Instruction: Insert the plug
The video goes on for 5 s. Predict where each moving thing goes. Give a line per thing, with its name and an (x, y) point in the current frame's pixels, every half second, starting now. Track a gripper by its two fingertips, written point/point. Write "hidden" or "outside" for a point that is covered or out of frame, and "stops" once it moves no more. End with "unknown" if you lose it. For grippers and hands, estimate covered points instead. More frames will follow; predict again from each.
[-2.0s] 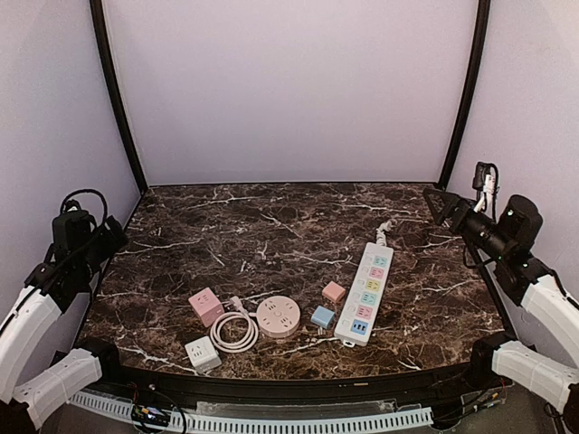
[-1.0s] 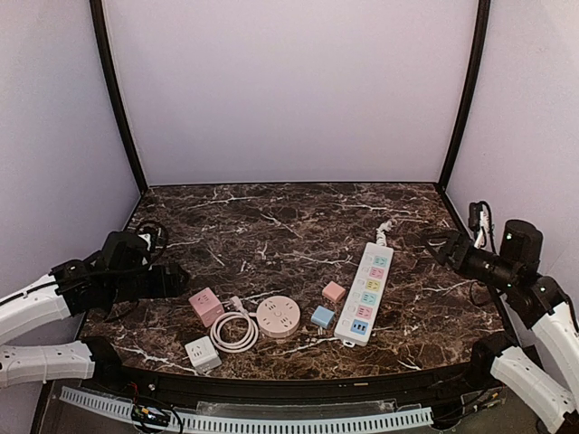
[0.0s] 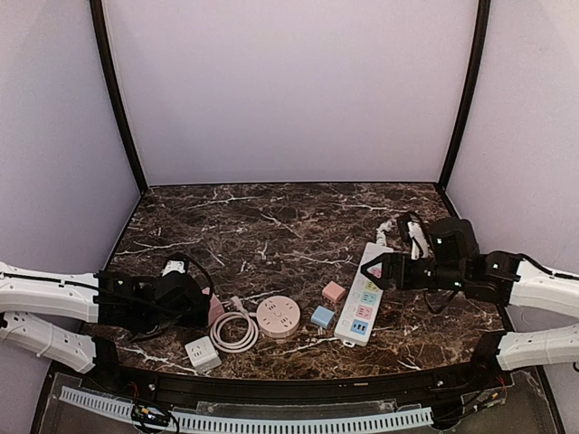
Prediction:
pink cube socket adapter: (206, 307) (206, 307) hidden hidden hidden hidden (242, 279) (258, 286) (263, 290) (264, 295) (263, 298)
left gripper: (207, 325)/(208, 300) (214, 322)/(215, 298) (220, 320)/(220, 297) (229, 315)/(227, 293) (232, 312)/(230, 292) (237, 309)/(231, 288) (250, 292)/(239, 268) (265, 300)/(255, 270) (271, 305)/(264, 273) (275, 313)/(271, 278) (273, 316)/(271, 281)
right gripper: (365, 273)/(361, 266) (321, 302)/(317, 292) (318, 309)/(310, 296) (313, 309)/(305, 296) (312, 309)/(303, 296) (310, 306)/(301, 294) (305, 294)/(299, 285) (294, 298)/(293, 291) (278, 302)/(283, 293) (273, 302)/(279, 292) (270, 307)/(277, 295)

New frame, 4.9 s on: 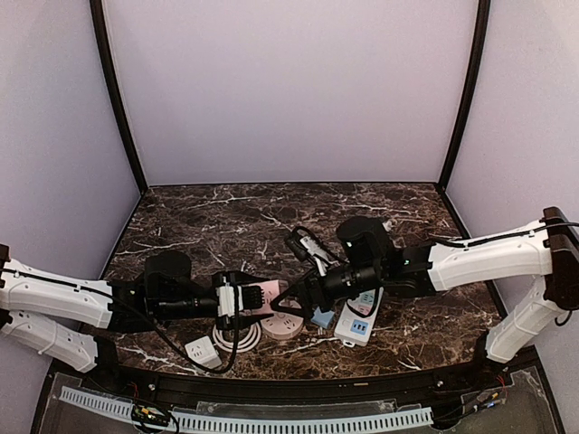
pink cube socket adapter: (262, 297) (265, 302) (270, 301) (281, 294) (300, 267) (316, 244) (317, 239) (314, 237) (311, 236) (310, 237) (308, 245)
left gripper: (273, 316)/(271, 280) (274, 319)/(272, 285) (276, 323)/(272, 279) (277, 319)/(270, 268) (280, 294)/(266, 248) (287, 265)/(286, 236) (304, 250)/(300, 230) (309, 248)/(302, 227) (307, 248)/(301, 226) (310, 248)/(303, 227) (308, 257)/(302, 235)
right gripper: (271, 307)/(277, 295) (270, 310)/(278, 296) (270, 309)/(280, 294) (280, 300)/(291, 284) (303, 274)/(313, 257) (322, 252)/(329, 235) (326, 249)/(332, 230) (323, 246)/(330, 228) (322, 245)/(328, 225) (321, 246)/(328, 226) (323, 252)/(338, 234)

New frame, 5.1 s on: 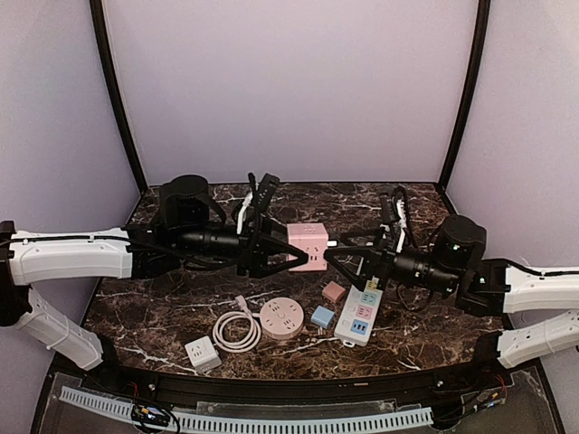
pink cube socket adapter: (308, 247) (284, 254) (275, 306) (272, 313) (272, 313) (274, 312) (275, 312) stops
left gripper: (308, 259)/(301, 237) (284, 272)/(283, 238) (264, 318)/(283, 294) (263, 324)/(285, 305) (264, 322)/(288, 306) (265, 319)/(290, 305) (265, 318)/(290, 305) stops
right gripper: (324, 254)/(340, 236) (340, 260)/(346, 254) (347, 269)/(352, 264) (359, 265)/(363, 260) stops

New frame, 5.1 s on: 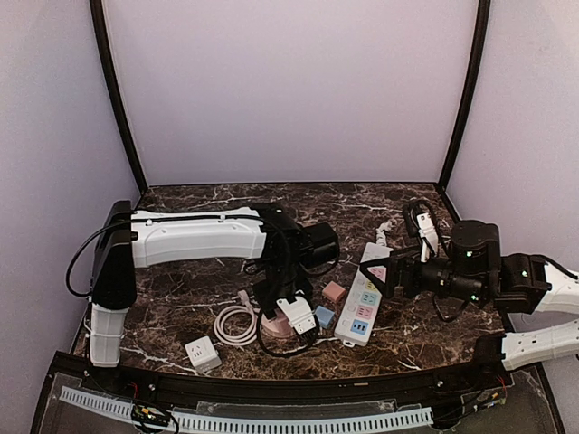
pink cube socket adapter: (280, 311) (281, 312) (283, 313) (285, 313) (285, 311) (284, 309) (285, 307) (287, 303) stops
left gripper: (269, 317)/(295, 305) (270, 318)/(296, 306) (272, 319)/(297, 306) (273, 320)/(299, 308) (273, 318)/(299, 306) (272, 315)/(300, 301) (272, 315)/(306, 291) (294, 285)/(310, 262) (303, 281)/(306, 258) (296, 301)/(290, 281) (295, 311)/(289, 285)
right gripper: (359, 268)/(363, 262) (359, 268)/(362, 263) (358, 269)/(362, 264) (358, 270)/(362, 264) (356, 271)/(360, 266) (354, 272)/(359, 267) (354, 272)/(358, 267) (355, 273)/(360, 267) (358, 280)/(362, 273) (358, 295)/(363, 289) (358, 295)/(362, 289)

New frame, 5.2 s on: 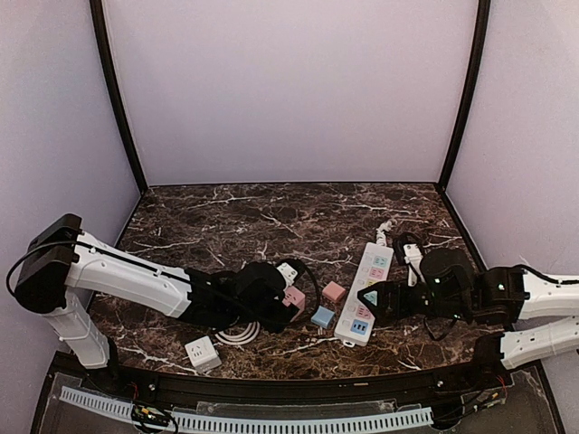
pink cube socket adapter: (288, 303) (280, 294) (227, 268) (180, 256) hidden hidden (175, 266) stops
round pink power strip with cord: hidden hidden (194, 267) (176, 267) hidden hidden hidden (170, 277) stops
left gripper: (295, 315)/(289, 287) (288, 306)/(281, 280) (238, 281)/(232, 257) (199, 269)/(191, 247) (222, 274)/(207, 251) (247, 280)/(226, 256) (289, 325)/(299, 280) (306, 320)/(325, 286) (312, 321)/(332, 290) (314, 324)/(334, 294) (315, 325)/(334, 295)
right gripper: (357, 295)/(362, 289) (358, 295)/(363, 288) (355, 298)/(360, 291) (353, 298)/(358, 290) (356, 289)/(360, 282) (358, 281)/(362, 273) (359, 282)/(363, 273) (359, 279)/(363, 272) (357, 271)/(361, 264) (355, 265)/(359, 258) (355, 266)/(359, 258)

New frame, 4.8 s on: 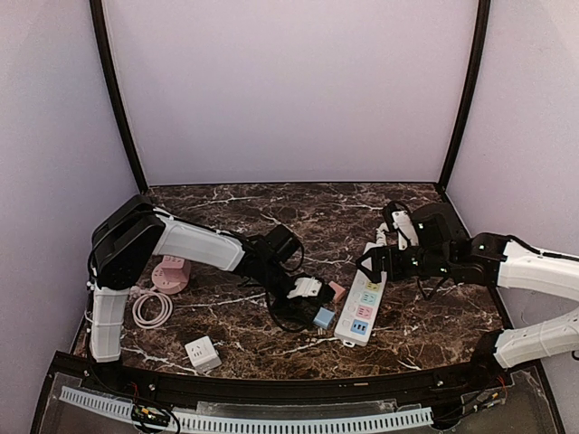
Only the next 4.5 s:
small blue plug: (324, 318) (324, 318) (324, 316) (325, 305) (327, 260) (328, 248) (328, 249) (328, 251) (328, 251) (334, 253)
left gripper: (315, 325)/(334, 295) (316, 325)/(333, 299) (317, 323)/(331, 303) (319, 313)/(329, 295) (325, 271)/(324, 251) (327, 261)/(325, 240) (328, 262)/(326, 240) (329, 263)/(326, 242) (329, 264)/(327, 243) (328, 273)/(326, 242)
right gripper: (355, 265)/(359, 258) (355, 266)/(359, 259) (353, 266)/(358, 259) (348, 265)/(352, 258) (339, 262)/(344, 255) (327, 255)/(333, 248) (321, 250)/(327, 241) (322, 250)/(328, 242) (324, 252)/(330, 243) (332, 254)/(337, 245)

